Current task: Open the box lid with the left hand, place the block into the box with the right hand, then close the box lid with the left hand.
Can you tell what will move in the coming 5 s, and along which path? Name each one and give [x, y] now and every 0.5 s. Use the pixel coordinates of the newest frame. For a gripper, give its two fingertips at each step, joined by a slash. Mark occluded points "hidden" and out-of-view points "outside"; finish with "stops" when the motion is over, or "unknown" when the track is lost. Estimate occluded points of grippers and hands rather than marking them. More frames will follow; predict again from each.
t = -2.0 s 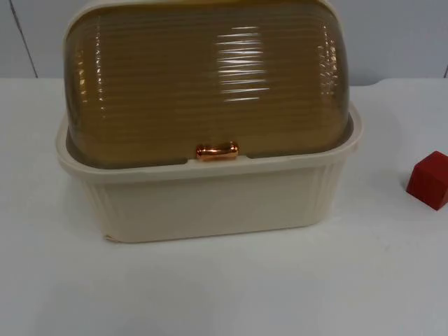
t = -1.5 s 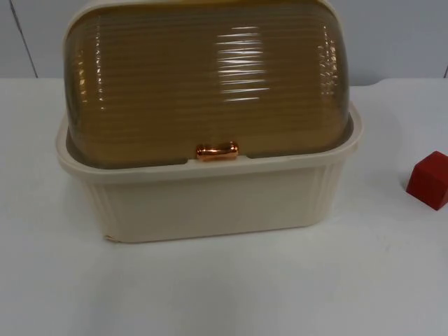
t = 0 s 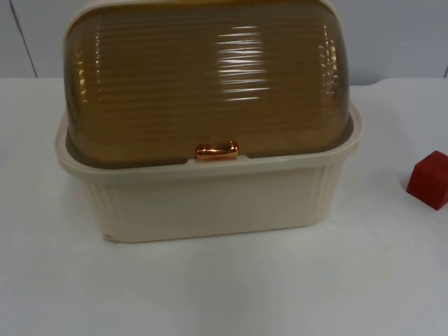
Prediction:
robot's left gripper: outside outside outside outside outside outside [4, 43]/[33, 151] [163, 60]/[180, 172] [165, 108]/[175, 204] [157, 96]/[174, 205] [166, 117]/[173, 217]

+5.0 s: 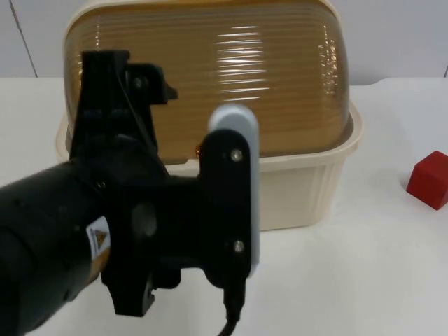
translucent brown box lid: [206, 82] [206, 82] [206, 82] [206, 82] [206, 82] [206, 82] [206, 82] [206, 82] [206, 74] [206, 47] [203, 37]
robot's left gripper: [166, 117]/[173, 217] [189, 144]/[196, 211] [195, 163]/[195, 163] [217, 173]/[217, 173] [221, 191]/[221, 192] [211, 175]/[211, 175] [221, 156]/[221, 156] [233, 169]/[233, 169] [208, 154]/[208, 154] [204, 90]/[204, 90] [203, 25]/[203, 25]

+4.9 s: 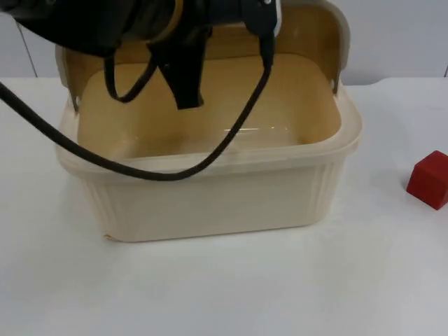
robot's left gripper: [201, 25]/[201, 25] [310, 36]/[310, 36] outside stops
robot's right gripper: outside outside outside outside outside outside outside outside outside outside [438, 192]/outside

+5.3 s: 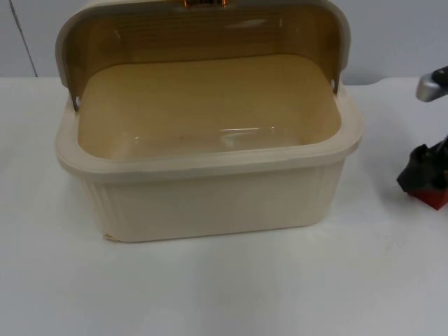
red block: [433, 180] hidden hidden hidden [446, 45] [365, 83] [299, 113] [292, 104] [283, 104] [288, 133] [288, 137]
robot's right gripper: [411, 184]/outside [439, 183]/outside outside outside outside [314, 93]/[347, 81] [299, 98]/[332, 83] [278, 98]/[310, 85] [261, 102]/[309, 84] [250, 132]/[306, 106] [258, 105]/[318, 77]

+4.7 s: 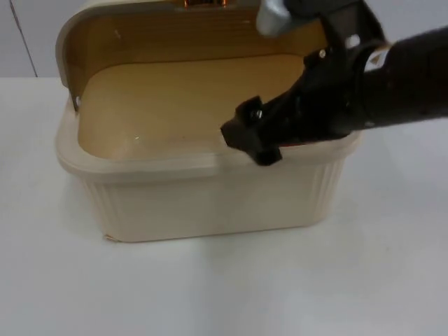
robot's right gripper: [241, 132]/[298, 102] [311, 94]/[372, 68] outside outside stops

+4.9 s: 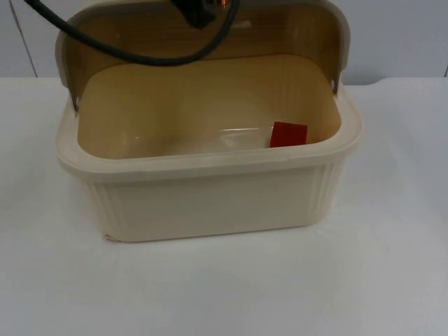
translucent brown box lid: [203, 37] [202, 37] [205, 48] [207, 69] [208, 76] [208, 81] stops
robot's left gripper: outside outside [231, 85]/[231, 85] [229, 114]/[229, 114] [219, 16]/[219, 16] outside outside outside outside outside outside

